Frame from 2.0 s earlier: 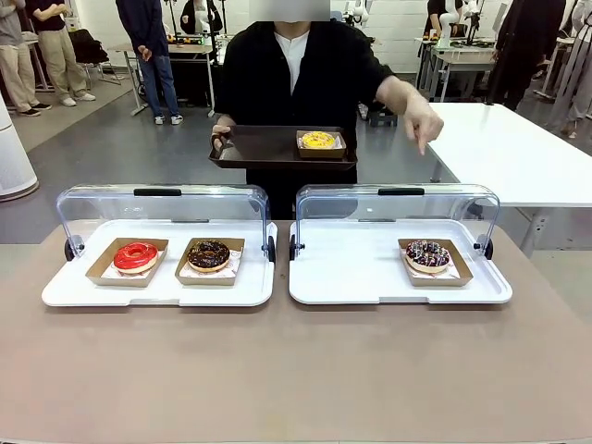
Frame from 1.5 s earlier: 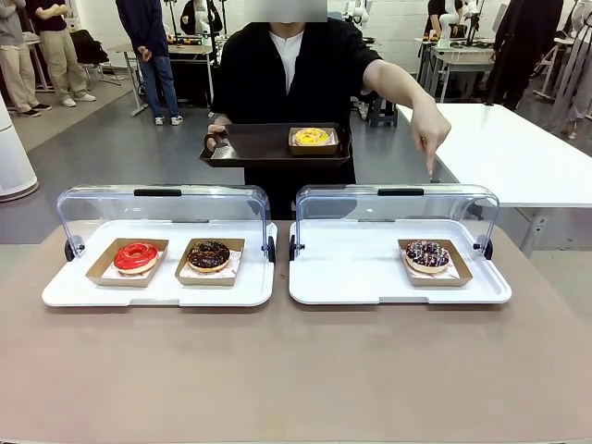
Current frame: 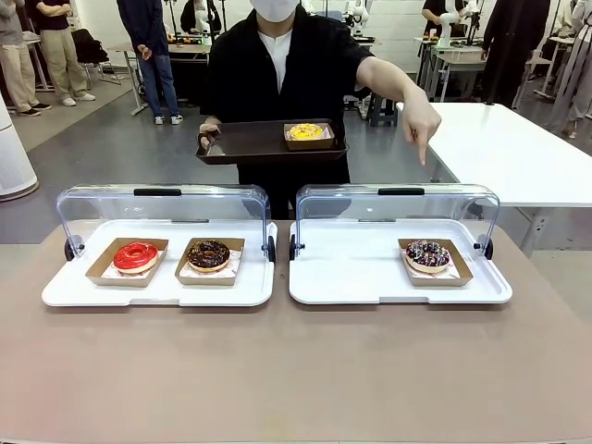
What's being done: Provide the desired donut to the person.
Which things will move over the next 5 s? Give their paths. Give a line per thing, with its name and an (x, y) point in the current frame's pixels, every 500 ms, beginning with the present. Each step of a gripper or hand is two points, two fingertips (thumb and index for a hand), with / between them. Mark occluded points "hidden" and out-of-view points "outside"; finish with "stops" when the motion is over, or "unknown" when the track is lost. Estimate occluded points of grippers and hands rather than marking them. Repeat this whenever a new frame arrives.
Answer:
human hand on the left: (217, 127)/(206, 148) (225, 127)/(213, 148) (227, 126)/(215, 147) stops
robot's right gripper: outside outside (550, 179)/(590, 207) (494, 237)/(534, 271) (496, 250)/(522, 287) (494, 254)/(517, 289) (493, 251)/(516, 286) (488, 257)/(507, 291) (474, 258)/(486, 290) (460, 256)/(472, 287) (461, 255)/(471, 284)

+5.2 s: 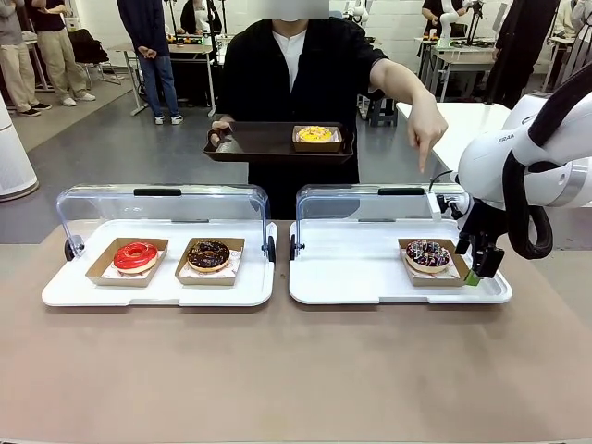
white-drizzled chocolate donut in paper box: (433, 261) (433, 261) (433, 261) (433, 261) (433, 261) (433, 260) (431, 258) (440, 262) (451, 249) (463, 206) (463, 166)
human hand on the right: (412, 145)/(422, 173) (412, 146)/(422, 174) (412, 146)/(422, 174) (412, 146)/(422, 174) (412, 146)/(422, 175) (413, 147)/(423, 175) (413, 147)/(425, 175) (415, 146)/(426, 174) (415, 143)/(426, 166) (401, 136)/(410, 152) (369, 130)/(374, 147)
robot's right gripper: (460, 255)/(470, 284) (460, 254)/(470, 283) (457, 262)/(466, 290) (458, 260)/(467, 288) (459, 267)/(465, 288) (459, 276)/(462, 286) (458, 281)/(458, 281) (460, 280)/(460, 280) (482, 264)/(483, 264) (508, 220)/(508, 220) (502, 164)/(502, 165)

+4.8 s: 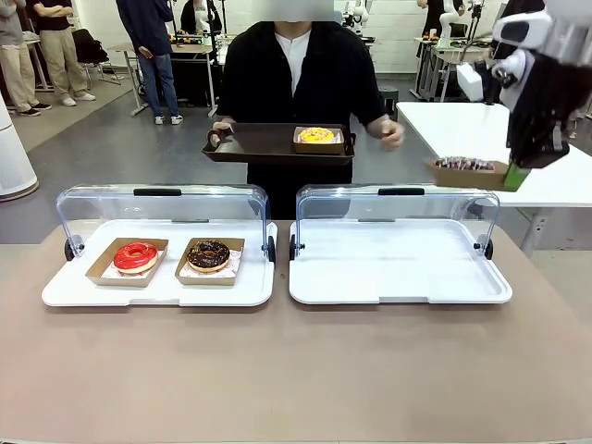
white-drizzled chocolate donut in paper box: (469, 174) (455, 154) (458, 150) (458, 151) (455, 148) (451, 146) (383, 100) (357, 127) (348, 139) (339, 151) (337, 151)
dark brown serving tray: (278, 144) (283, 142) (300, 138) (335, 142) (358, 148) (380, 154) (380, 153) (377, 151) stops
yellow donut in paper box: (318, 140) (323, 139) (339, 133) (376, 136) (397, 142) (418, 147) (418, 146) (416, 144) stops
human hand on the left: (230, 126)/(216, 145) (234, 125)/(219, 144) (244, 121)/(231, 140) (271, 127)/(262, 144) (287, 133)/(279, 151) (303, 140)/(296, 157) (302, 139)/(295, 156) (300, 135)/(292, 154) (297, 135)/(291, 154) (295, 134)/(290, 155) (290, 134)/(286, 156)
human hand on the right: (383, 133)/(388, 147) (347, 125)/(353, 148) (362, 119)/(370, 142) (391, 120)/(406, 136) (410, 123)/(424, 136) (428, 125)/(442, 135) (427, 125)/(444, 137) (426, 124)/(442, 135) (426, 125)/(442, 136) stops
robot's right gripper: (510, 182)/(510, 182) (494, 161)/(494, 161) (498, 158)/(499, 158) (498, 158)/(498, 159) (498, 158)/(498, 159) (492, 154)/(493, 155) (413, 109)/(413, 109) (382, 135)/(383, 136) (367, 152)/(367, 152) (365, 152)/(372, 168) (362, 145)/(371, 167)

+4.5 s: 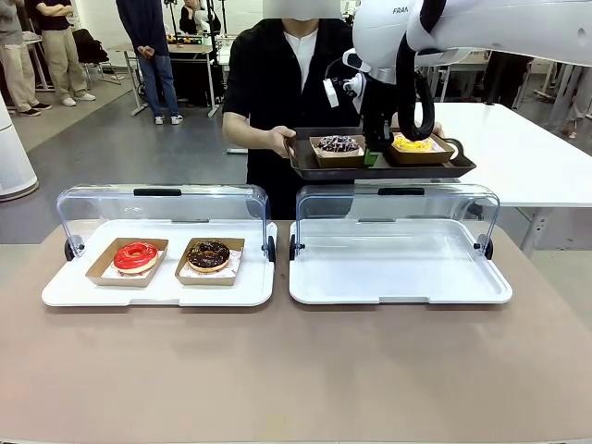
white-drizzled chocolate donut in paper box: (339, 151) (337, 151) (335, 151) (331, 152) (323, 151) (315, 149) (315, 143) (346, 140) (411, 134) (466, 133) (491, 139)
dark brown serving tray: (377, 153) (374, 153) (371, 153) (367, 154) (358, 154) (350, 152) (349, 146) (371, 142) (418, 134) (463, 132) (481, 136)
yellow donut in paper box: (416, 147) (413, 147) (410, 146) (406, 147) (397, 145) (390, 144) (385, 138) (402, 132) (439, 123) (463, 118) (469, 122)
human hand on the left: (295, 134)/(290, 155) (290, 134)/(286, 156) (286, 134)/(282, 156) (281, 135)/(278, 158) (275, 135)/(271, 157) (267, 134)/(263, 155) (266, 130)/(263, 152) (296, 130)/(301, 152) (365, 131)/(376, 148) (430, 138)/(437, 149) (475, 152)/(469, 159)
human hand on the right: (426, 126)/(442, 138) (422, 126)/(438, 138) (418, 126)/(434, 138) (414, 127)/(428, 138) (407, 125)/(422, 134) (400, 124)/(416, 134) (392, 120)/(407, 131) (395, 116)/(410, 122) (414, 110)/(429, 113) (427, 107)/(444, 111) (428, 113)/(444, 118)
robot's right gripper: (365, 152)/(372, 168) (362, 145)/(371, 167) (362, 139)/(372, 162) (370, 142)/(380, 163) (436, 131)/(457, 149) (508, 154)/(534, 184) (512, 170)/(537, 201) (510, 168)/(535, 199) stops

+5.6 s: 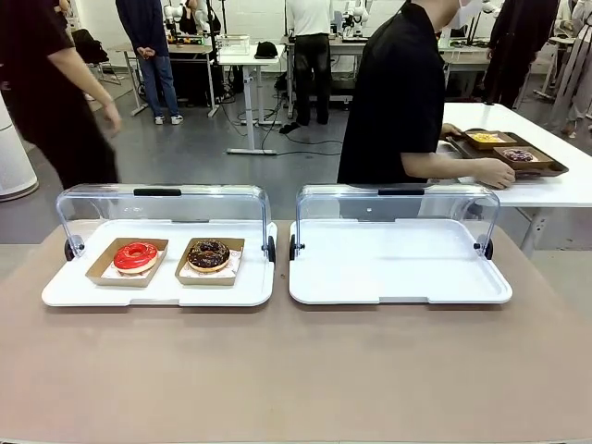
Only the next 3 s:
human hand on the left: (514, 173)/(511, 184) (525, 178)/(528, 186) stops
human hand on the right: (447, 129)/(462, 134) (456, 130)/(472, 136) (456, 132)/(472, 137) (456, 132)/(473, 137) (458, 132)/(473, 137) stops

